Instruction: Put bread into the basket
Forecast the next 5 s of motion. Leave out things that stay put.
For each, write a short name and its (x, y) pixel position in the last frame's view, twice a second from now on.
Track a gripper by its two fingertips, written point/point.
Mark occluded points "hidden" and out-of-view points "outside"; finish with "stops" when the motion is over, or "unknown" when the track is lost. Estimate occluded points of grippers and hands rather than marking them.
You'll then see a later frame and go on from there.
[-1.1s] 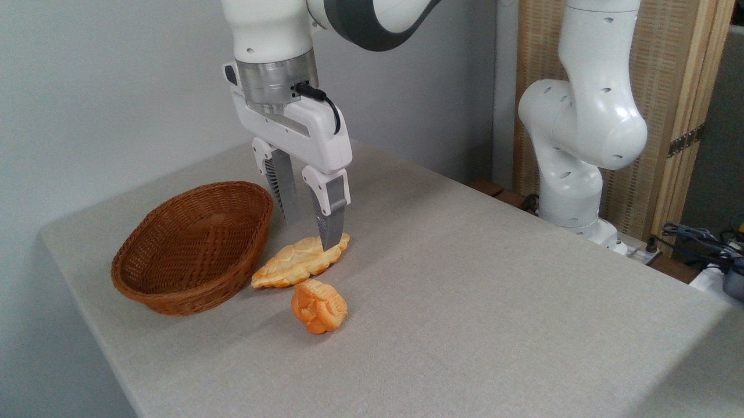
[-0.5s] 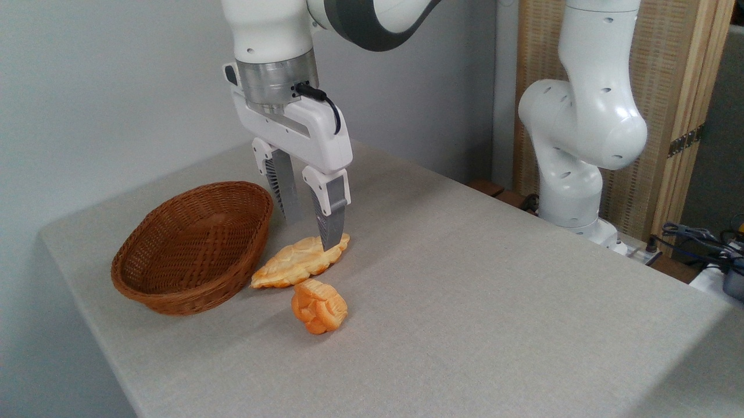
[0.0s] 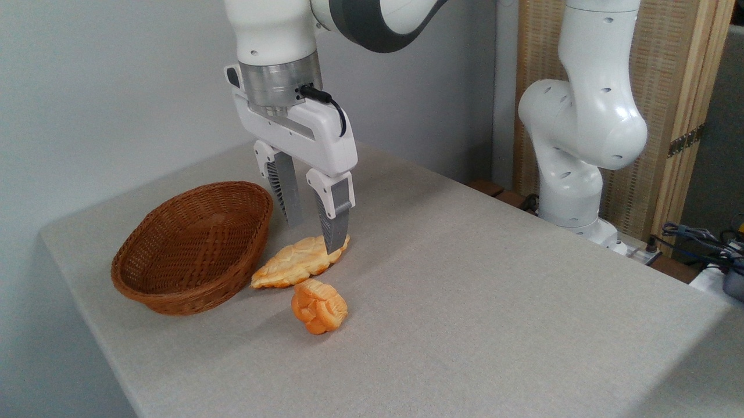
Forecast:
round orange bread bun: (319, 307) (319, 307) (319, 307) (319, 307) (319, 307) (319, 307) (285, 280) (219, 239) (197, 235) (206, 231) (208, 232)
robot gripper: (294, 226)/(332, 253) (297, 238)/(334, 264) (299, 249)/(335, 275) (297, 272)/(334, 298) (296, 288)/(333, 314) (301, 295)/(332, 318) (272, 270)/(294, 287) (208, 229)/(229, 246) (183, 227)/(208, 245) (180, 223)/(220, 246) (257, 242)/(293, 269)

